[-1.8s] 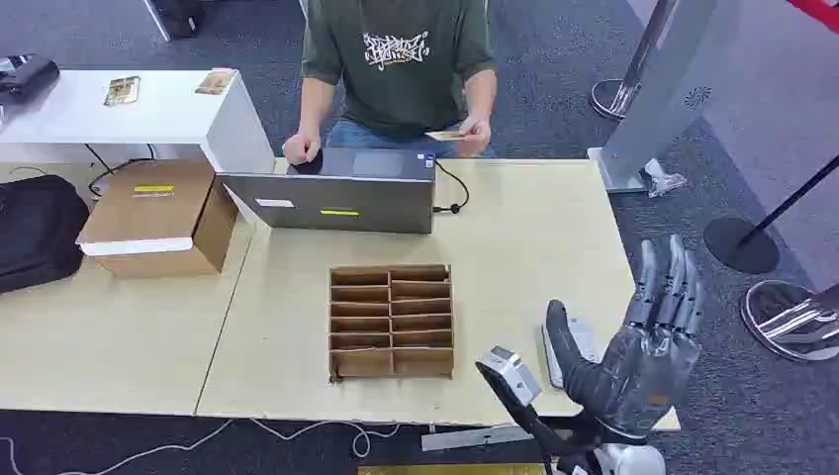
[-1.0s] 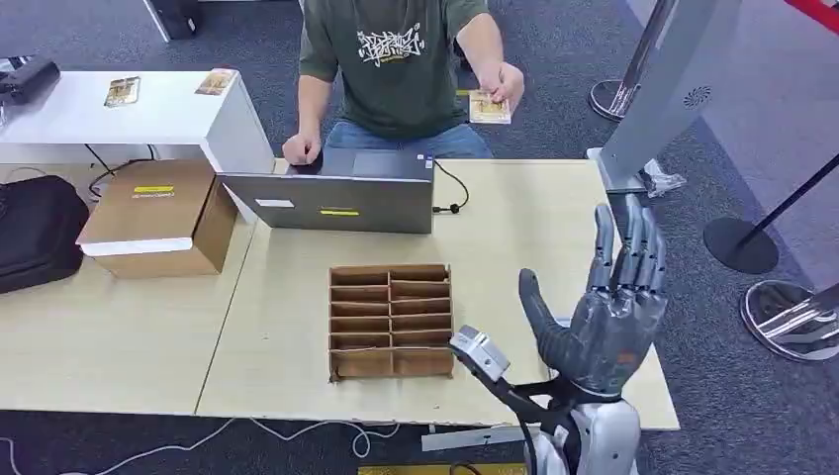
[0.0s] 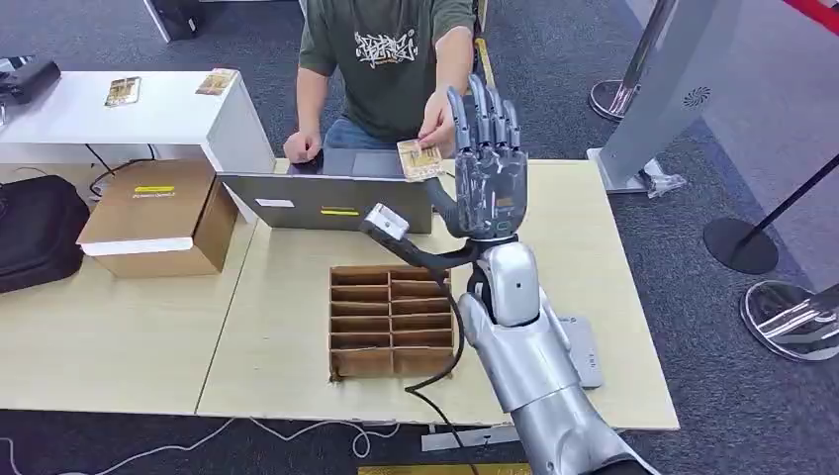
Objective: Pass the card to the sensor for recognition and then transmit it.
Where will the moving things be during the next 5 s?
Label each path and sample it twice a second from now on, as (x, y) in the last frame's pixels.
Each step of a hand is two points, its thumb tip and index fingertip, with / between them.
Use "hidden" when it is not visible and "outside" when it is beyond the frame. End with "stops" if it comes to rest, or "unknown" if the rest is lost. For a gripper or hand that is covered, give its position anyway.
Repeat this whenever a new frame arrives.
gold printed card: (421, 160) (423, 155) (424, 151) (429, 152) (434, 157) (436, 166) (446, 165) (457, 163) (486, 165) (544, 193) (577, 223)
robot hand: (431, 180)/(452, 89) (433, 169)/(446, 113) (435, 158)/(439, 137) (436, 158)/(441, 144) (440, 160)/(445, 146) (442, 170)/(449, 156) (453, 167)/(462, 155) (464, 163)/(474, 152) (490, 165)/(501, 153) (547, 196)/(558, 182) (581, 228)/(592, 215)
human hand on the right: (422, 135)/(423, 144) (423, 139)/(417, 149) (423, 144)/(412, 153) (428, 140)/(431, 146) (443, 146)/(447, 155) (437, 157)/(440, 168) (432, 160)/(437, 172) (431, 161)/(437, 174) stops

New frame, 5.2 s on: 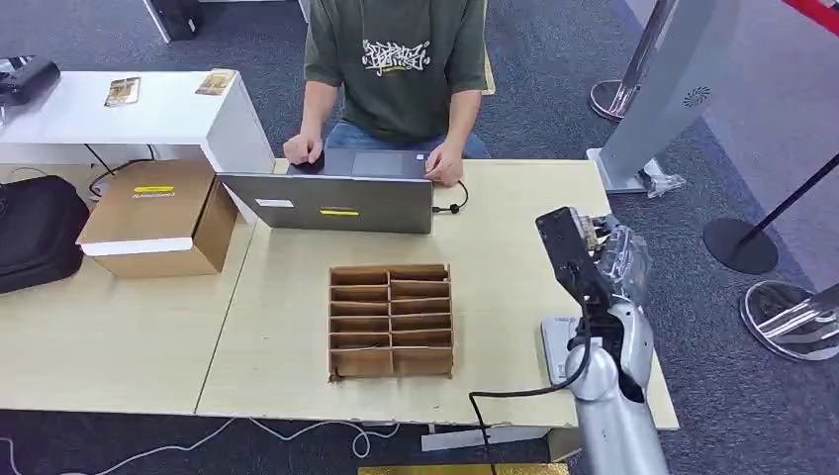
gold printed card: (585, 232) (581, 242) (577, 251) (576, 262) (585, 282) (583, 292) (582, 302) (581, 312) (584, 331) (582, 341) (570, 343)
robot hand: (589, 237)/(599, 224) (585, 246)/(595, 233) (581, 255)/(592, 242) (580, 266)/(590, 253) (589, 286)/(599, 273) (587, 296)/(597, 283) (585, 306)/(596, 294) (583, 316)/(594, 304) (588, 335)/(599, 322) (587, 345)/(598, 333) (577, 346)/(588, 335)

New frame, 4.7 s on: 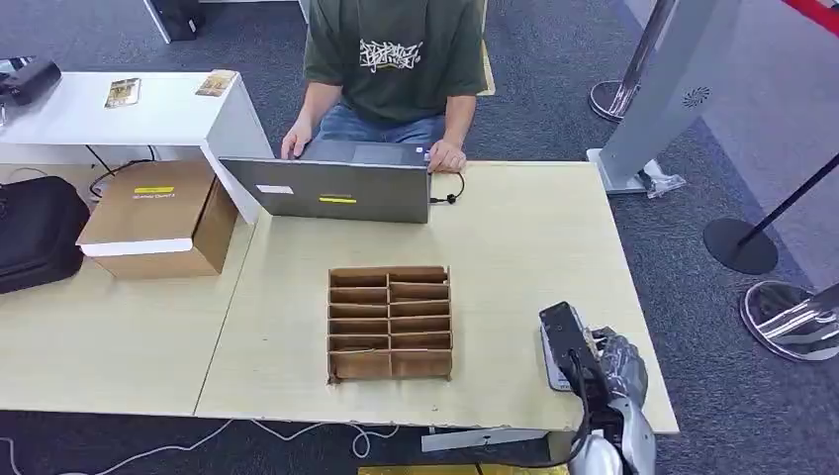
gold printed card: (579, 342) (563, 343) (547, 344) (564, 312) (586, 298) (612, 283) (623, 262) (567, 216) (496, 154) (469, 135) (467, 135)
robot hand: (585, 346)/(595, 336) (572, 346)/(583, 334) (560, 345)/(572, 332) (574, 316)/(586, 303) (593, 303)/(604, 289) (617, 287)/(631, 279) (627, 266)/(641, 261) (571, 218)/(582, 207) (501, 156)/(510, 142) (468, 136)/(476, 119) (465, 136)/(473, 121)
human hand on the right: (430, 157)/(431, 171) (430, 157)/(431, 171) (430, 157)/(431, 171) (430, 157)/(431, 171) (454, 154)/(452, 165) (483, 140)/(476, 156) (507, 131)/(495, 150) (504, 138)/(491, 153) (480, 133)/(467, 143) (461, 130)/(448, 143) (461, 130)/(450, 144)

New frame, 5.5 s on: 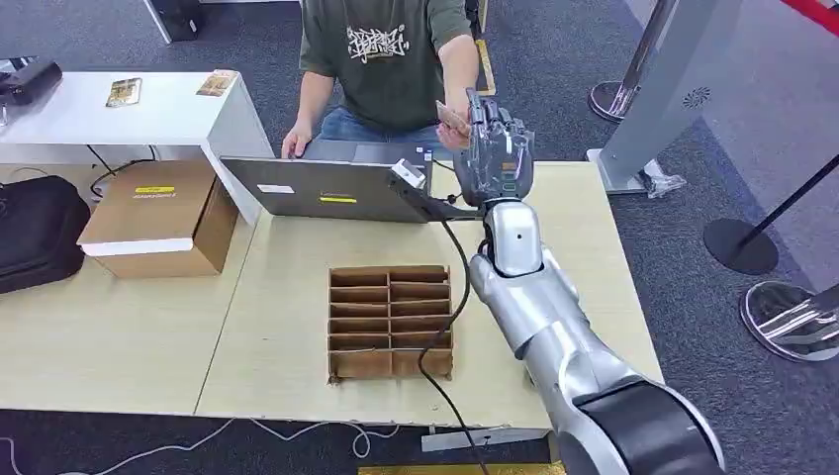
gold printed card: (454, 119) (231, 58) (219, 83) (206, 89) stops
robot hand: (459, 154)/(472, 91) (455, 164)/(472, 80) (455, 164)/(476, 79) (460, 173)/(489, 93) (496, 200)/(544, 125) (531, 227)/(599, 156) (547, 260)/(620, 195) (561, 296)/(631, 234) (569, 339)/(629, 276) (548, 332)/(615, 270) (523, 330)/(578, 264)
human hand on the right: (458, 121)/(443, 131) (241, 54)/(248, 60) (236, 81)/(218, 70) (294, 75)/(281, 64) (362, 117)/(358, 117) (430, 160)/(435, 169) stops

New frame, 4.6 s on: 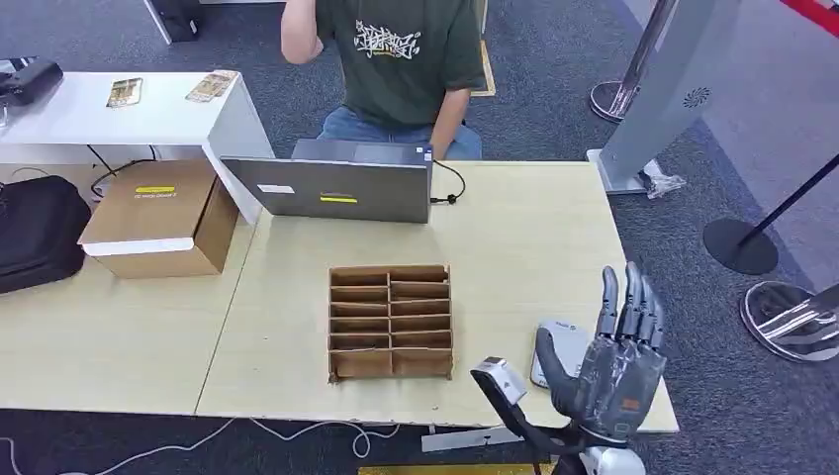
robot hand: (543, 331)/(610, 269) (518, 329)/(570, 262) (501, 357)/(531, 277) (484, 368)/(505, 287) (468, 380)/(480, 299) (456, 393)/(459, 312) (446, 397)/(444, 318) (433, 392)/(426, 316) (420, 384)/(410, 309) (408, 377)/(394, 302) (403, 374)/(393, 304)
human hand on the left: outside outside outside outside outside outside (335, 64)/(332, 74) (338, 152)/(333, 159) (358, 144)/(359, 151) (378, 137)/(385, 143) (381, 147)/(389, 154)
human hand on the right: (430, 160)/(435, 169) (430, 160)/(435, 169) (430, 160)/(435, 169) (430, 160)/(435, 169) (430, 160)/(435, 169) (430, 160)/(435, 169) (430, 160)/(435, 169) (420, 156)/(424, 165) (393, 145)/(396, 154) (367, 133)/(369, 143) (373, 142)/(373, 152)

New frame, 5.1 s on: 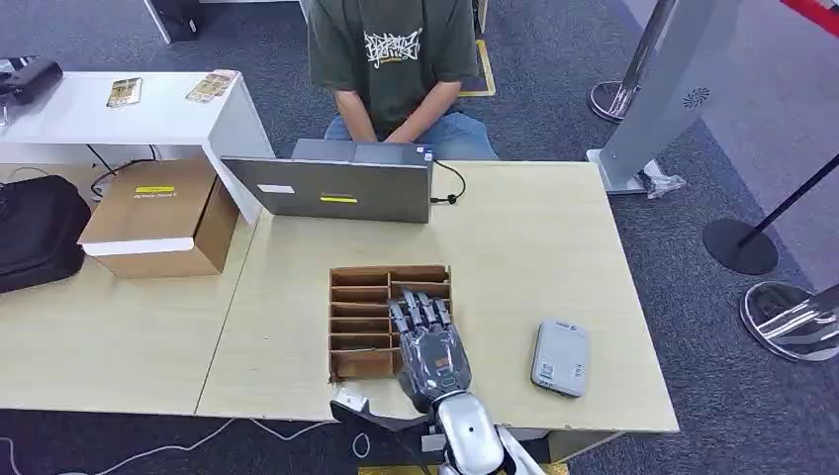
gold printed card: hidden (419, 349) (419, 349) (419, 349) (419, 349) (416, 347) (414, 345) (413, 343) (416, 338) (428, 323) (458, 308)
robot hand: (402, 374)/(393, 304) (410, 373)/(405, 297) (412, 373)/(406, 299) (413, 374)/(407, 302) (415, 373)/(408, 307) (418, 365)/(412, 319) (421, 358)/(415, 329) (421, 352)/(416, 334) (424, 344)/(421, 327) (439, 328)/(438, 311) (465, 315)/(467, 300)

